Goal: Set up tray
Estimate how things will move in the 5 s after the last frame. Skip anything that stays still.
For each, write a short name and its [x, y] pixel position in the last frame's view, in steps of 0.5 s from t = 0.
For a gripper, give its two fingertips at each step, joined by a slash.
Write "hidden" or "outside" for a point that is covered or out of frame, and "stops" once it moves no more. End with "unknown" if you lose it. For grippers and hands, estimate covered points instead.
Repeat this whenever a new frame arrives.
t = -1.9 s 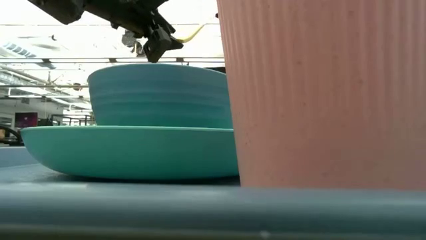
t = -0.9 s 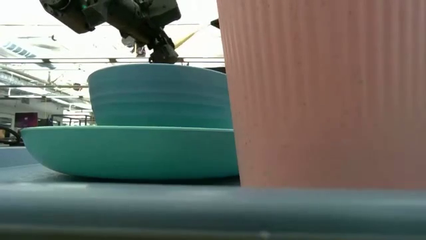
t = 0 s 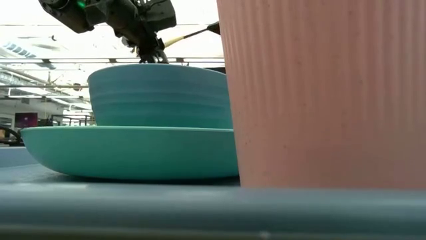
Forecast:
yellow utensil: [187, 36] [188, 38] [188, 47] [188, 55] hidden hidden hidden hidden hidden hidden [216, 158]
blue ribbed bowl: [163, 104] [163, 104] [163, 104] [163, 104] [163, 104] [163, 104] [163, 104] [163, 104] [163, 104] [141, 100] [112, 94]
green plate: [145, 153] [145, 153] [145, 153] [145, 153] [145, 153] [145, 153] [145, 153] [145, 153] [145, 153] [144, 141] [142, 126]
robot's left gripper: [161, 45]/[164, 52] [162, 45]/[163, 48] [161, 50]/[162, 54] [159, 60]/[160, 64] [157, 79]/[157, 83] [152, 101]/[151, 104] [148, 115]/[145, 118] [152, 121]/[150, 125] [156, 126]/[154, 128] [157, 142]/[155, 145] [157, 141]/[155, 144]
robot's right gripper: [206, 28]/[206, 28] [199, 32]/[199, 32] [195, 25]/[195, 25] [194, 11]/[194, 11] [216, 29]/[216, 29] [229, 74]/[229, 74] [234, 87]/[234, 87] stops

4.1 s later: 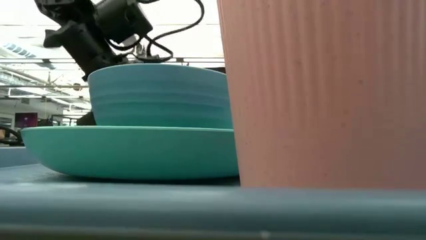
blue ribbed bowl: [163, 104] [133, 98] [104, 92] [114, 99] [118, 102] stops
green plate: [145, 153] [143, 137] [141, 122] [152, 143] [156, 152] stops
pink ribbed cup: [328, 93] [328, 93] [328, 93] [340, 93] [345, 93] stops
robot's left gripper: [156, 131]/[153, 134] [159, 139]/[157, 142] [157, 141]/[155, 144] [159, 138]/[152, 149] [153, 136]/[149, 143] [147, 143]/[143, 149] [158, 140]/[154, 146] [151, 110]/[151, 114] [138, 50]/[134, 41] [140, 54]/[140, 53] [139, 76]/[138, 76]
robot's right gripper: [235, 90]/[235, 90] [235, 90]/[235, 90] [235, 90]/[235, 90] [235, 90]/[235, 90] [235, 90]/[235, 90] [235, 88]/[235, 88] [235, 88]/[235, 88] [234, 77]/[234, 77] [235, 75]/[235, 75] [235, 75]/[235, 75] [238, 78]/[238, 78]

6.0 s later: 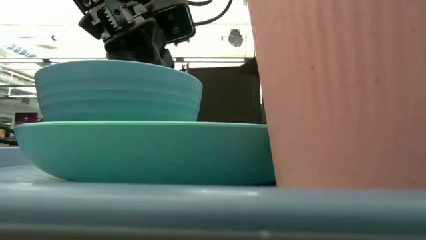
blue ribbed bowl: [118, 102] [118, 102] [142, 93] [164, 91] [172, 97] [175, 97] stops
robot's left gripper: [171, 94]/[171, 93] [187, 102]/[187, 102] [212, 101]/[212, 101] [233, 106]/[233, 106] [243, 94]/[243, 94] [257, 74]/[257, 74] [258, 63]/[258, 62] [204, 80]/[204, 80] [171, 89]/[171, 88] [140, 131]/[140, 131] [136, 136]/[135, 136]
robot's right gripper: [237, 72]/[237, 72] [236, 71]/[236, 71] [236, 69]/[236, 69] [236, 70]/[236, 70] [236, 70]/[236, 70] [236, 70]/[236, 70] [236, 71]/[236, 71] [237, 73]/[237, 73] [244, 89]/[244, 89] stops

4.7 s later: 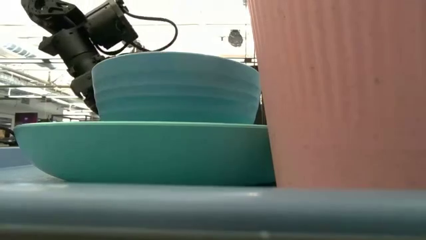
robot's left gripper: [135, 135]/[135, 135] [136, 136]/[133, 136] [136, 143]/[131, 143] [138, 146]/[133, 146] [142, 152]/[139, 153] [143, 159]/[140, 160] [141, 160]/[138, 161] [146, 150]/[141, 149] [158, 141]/[155, 140] [158, 140]/[156, 139] [162, 137]/[161, 135]
robot's right gripper: [243, 93]/[243, 93] [241, 90]/[241, 90] [240, 88]/[240, 88] [239, 86]/[239, 86] [239, 85]/[239, 85] [239, 85]/[239, 85] [239, 85]/[239, 85] [237, 90]/[237, 90] [233, 94]/[233, 94] [233, 94]/[233, 94] [240, 106]/[240, 106]

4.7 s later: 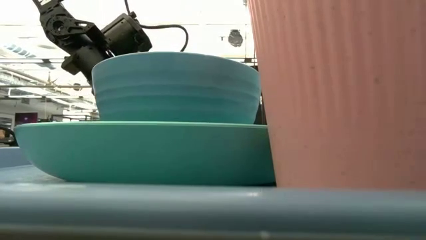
robot's left gripper: [161, 138]/[159, 137] [163, 137]/[161, 135] [165, 134]/[164, 132] [167, 132]/[166, 130] [170, 129]/[169, 126] [174, 123]/[172, 120] [174, 122]/[172, 119] [173, 123]/[171, 120] [172, 123]/[170, 119] [175, 121]/[174, 115] [174, 120]/[172, 115]
robot's right gripper: [234, 95]/[234, 95] [241, 107]/[241, 107] [248, 113]/[248, 113] [257, 122]/[253, 118] [267, 132]/[261, 127] [265, 131]/[261, 126] [264, 129]/[261, 126] [262, 126]/[261, 125] [262, 126]/[261, 125] [260, 123]/[259, 122] [258, 121]/[258, 121]

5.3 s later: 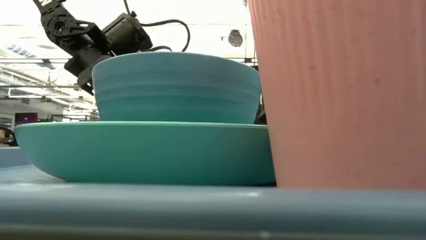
robot's left gripper: [159, 133]/[155, 129] [157, 142]/[151, 142] [162, 140]/[150, 142] [160, 154]/[151, 157] [158, 153]/[152, 155] [158, 153]/[154, 154] [159, 134]/[156, 134] [152, 142]/[150, 142] stops
robot's right gripper: [256, 122]/[256, 122] [254, 119]/[253, 119] [252, 119]/[252, 119] [249, 114]/[249, 114] stops

